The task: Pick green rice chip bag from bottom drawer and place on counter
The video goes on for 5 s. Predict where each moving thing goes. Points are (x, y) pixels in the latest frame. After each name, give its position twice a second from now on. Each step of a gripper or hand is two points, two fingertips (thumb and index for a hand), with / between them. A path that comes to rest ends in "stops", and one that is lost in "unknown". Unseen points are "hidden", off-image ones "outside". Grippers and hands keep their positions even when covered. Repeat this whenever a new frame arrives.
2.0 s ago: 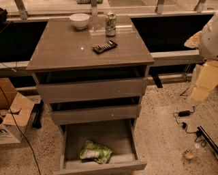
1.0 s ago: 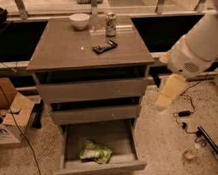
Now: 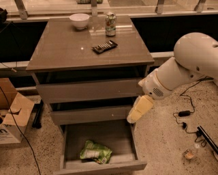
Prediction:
robot gripper: (131, 122)/(128, 118) (122, 130)/(119, 126) (114, 138)/(112, 135) (108, 146)/(106, 142) (106, 152)/(104, 148) (102, 150)/(100, 147) (95, 149)/(94, 146) (92, 150)/(91, 147) (92, 151)/(91, 148) (90, 153)/(89, 150) (88, 155)/(87, 152)

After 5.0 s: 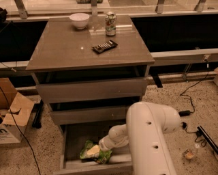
green rice chip bag: (96, 152) (96, 152) (96, 152) (93, 151) (88, 152) (91, 146) (94, 140) (98, 135) (102, 127) (105, 111) (112, 92)
robot gripper: (88, 155)/(87, 152) (88, 157)/(87, 153) (89, 158)/(88, 153) (91, 157)/(91, 153) (91, 157)/(91, 153) (95, 152)/(95, 149) (99, 147)/(100, 144) (105, 143)/(106, 137) (111, 136)/(114, 126) (116, 118)/(118, 108) (123, 99)/(126, 89)

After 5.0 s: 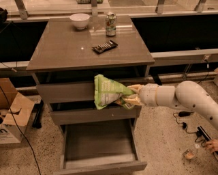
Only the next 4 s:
green rice chip bag: (112, 92) (112, 89) (109, 82) (99, 69) (88, 58) (78, 51) (71, 45) (72, 43) (78, 42)
robot gripper: (123, 99)/(126, 89) (123, 96)/(125, 86) (122, 87)/(124, 75) (114, 71)/(114, 58) (103, 56)/(102, 44) (92, 48)/(90, 36) (84, 42)/(82, 31) (83, 40)/(81, 29) (85, 39)/(82, 26)
human hand: (211, 152)/(205, 148) (202, 148)/(196, 142) (200, 148)/(196, 145) (197, 152)/(197, 147) outside outside outside outside outside

